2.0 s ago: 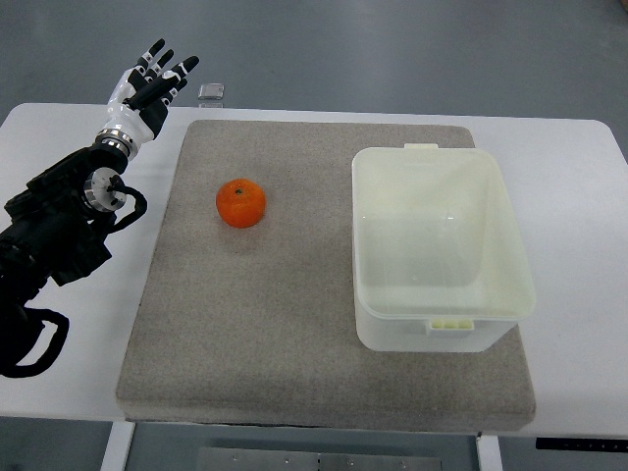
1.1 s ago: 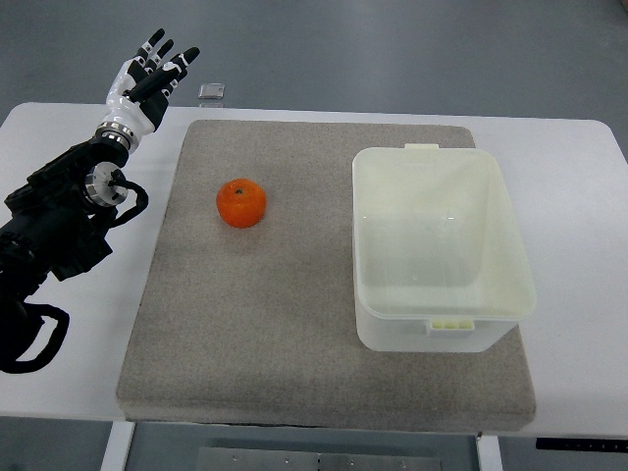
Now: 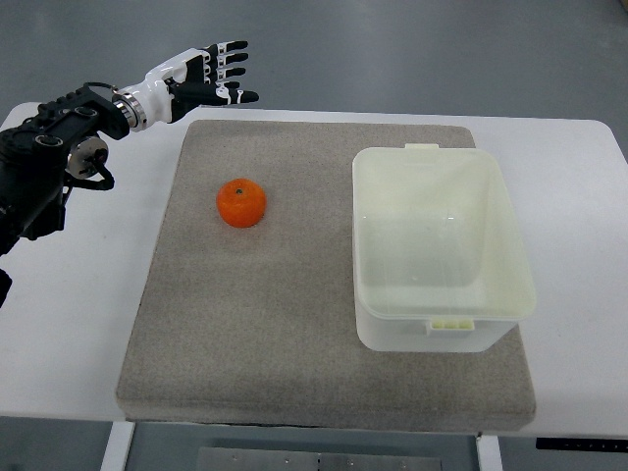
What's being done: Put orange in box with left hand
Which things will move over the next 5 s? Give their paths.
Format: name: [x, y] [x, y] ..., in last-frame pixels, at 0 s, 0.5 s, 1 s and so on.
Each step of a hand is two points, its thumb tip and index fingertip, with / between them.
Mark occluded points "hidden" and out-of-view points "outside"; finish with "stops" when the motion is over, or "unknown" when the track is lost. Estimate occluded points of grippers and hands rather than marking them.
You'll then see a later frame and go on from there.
orange: [240, 203] [240, 203] [240, 203] [240, 203] [240, 203] [240, 203] [238, 205] [234, 203] [243, 168] [252, 132] [328, 118]
left robot hand: [256, 97]/[245, 44] [242, 140]/[261, 93] [229, 182]/[276, 142] [218, 219]/[289, 185] [219, 229]/[288, 200] [210, 225]/[280, 199] [208, 228]/[272, 207] [211, 223]/[263, 207] [224, 190]/[273, 169] [237, 157]/[283, 131] [305, 146]/[364, 122]

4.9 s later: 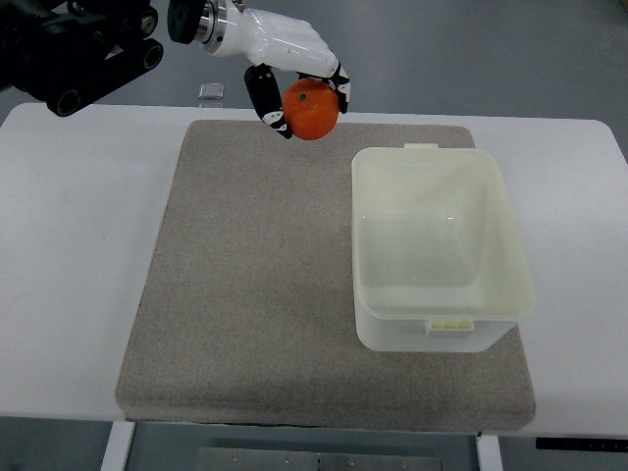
orange: [309, 109] [392, 149] [453, 188] [446, 215] [440, 224] [439, 254] [424, 225] [422, 221] stops
left robot hand: [289, 136]/[343, 111] [361, 177]/[432, 158] [417, 216]/[497, 199] [415, 241]/[487, 222] [411, 250]/[480, 229] [403, 253]/[512, 215] [400, 239]/[511, 194] [299, 121]/[350, 49] [225, 76]/[228, 6] [194, 59]/[168, 8] [205, 25]/[170, 0]

